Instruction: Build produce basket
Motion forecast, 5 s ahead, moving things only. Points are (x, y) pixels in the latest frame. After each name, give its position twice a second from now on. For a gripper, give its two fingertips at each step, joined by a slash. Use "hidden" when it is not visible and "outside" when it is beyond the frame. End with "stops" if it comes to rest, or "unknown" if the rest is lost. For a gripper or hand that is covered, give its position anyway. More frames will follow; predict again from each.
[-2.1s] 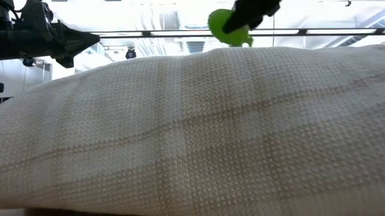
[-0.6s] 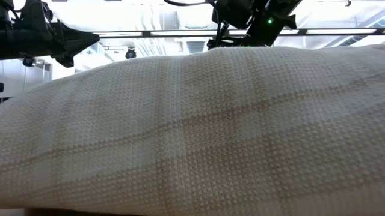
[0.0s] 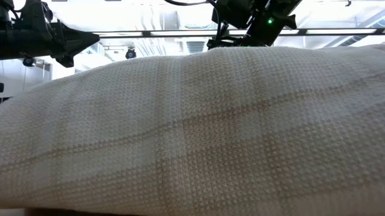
robot's right gripper: (210, 104)/(217, 100) (214, 106)/(220, 102) (211, 79)/(219, 79) (233, 31)/(231, 54) (249, 75)/(240, 86) (236, 101)/(228, 108) (231, 125)/(227, 121) (236, 135)/(232, 128) (233, 134)/(230, 127) (233, 137)/(231, 132) (229, 160)/(228, 150)

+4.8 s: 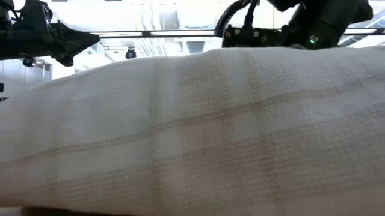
beige plaid cloth: (202, 133) (198, 132) (195, 131) stops
robot's right gripper: (231, 160)/(229, 149) (229, 159)/(227, 150) (232, 159)/(231, 153) (232, 157)/(231, 155) (231, 156)/(230, 154) (217, 140)/(217, 138) (206, 69)/(207, 69) (203, 17)/(203, 18) outside outside outside

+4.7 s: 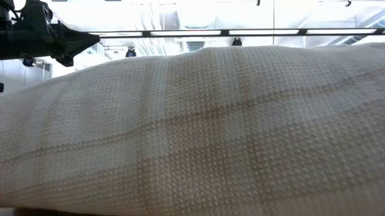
robot's right gripper: outside outside outside outside outside outside outside outside (218, 3)/(219, 4) (221, 37)/(221, 38) (228, 58)/(228, 59)

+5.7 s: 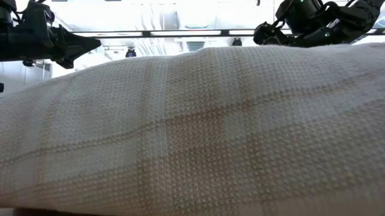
robot's right gripper: (228, 84)/(229, 85) (220, 90)/(221, 91) (220, 95)/(221, 95) (220, 95)/(221, 95) (220, 94)/(221, 95) (220, 94)/(221, 95) (217, 90)/(219, 93) (204, 29)/(198, 43) outside (235, 14)/(232, 17) (251, 22)/(251, 22)

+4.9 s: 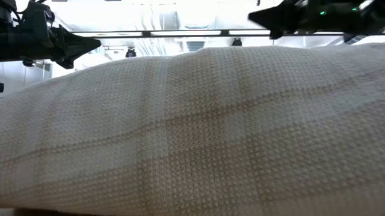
robot's left gripper: (98, 45)/(98, 45) (98, 42)/(98, 42) (98, 25)/(93, 16) (107, 21)/(106, 11) (116, 32)/(118, 23) (102, 62)/(111, 52) (88, 91)/(101, 86) (80, 117)/(94, 118) (71, 138)/(84, 144) (79, 137)/(92, 142) (80, 138)/(92, 143)
robot's right gripper: (243, 22)/(243, 22) (262, 30)/(262, 30) (261, 29)/(261, 29) (261, 30)/(261, 30) (261, 33)/(261, 33) (261, 33)/(261, 33) (261, 36)/(261, 36) stops

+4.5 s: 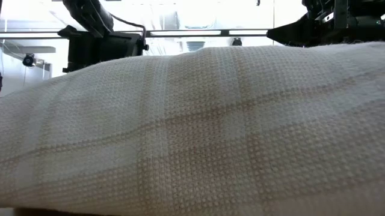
robot's left gripper: (79, 137)/(92, 142) (80, 138)/(92, 143) (81, 139)/(86, 141) (87, 112)/(90, 113) (144, 48)/(147, 45) outside outside outside outside outside outside

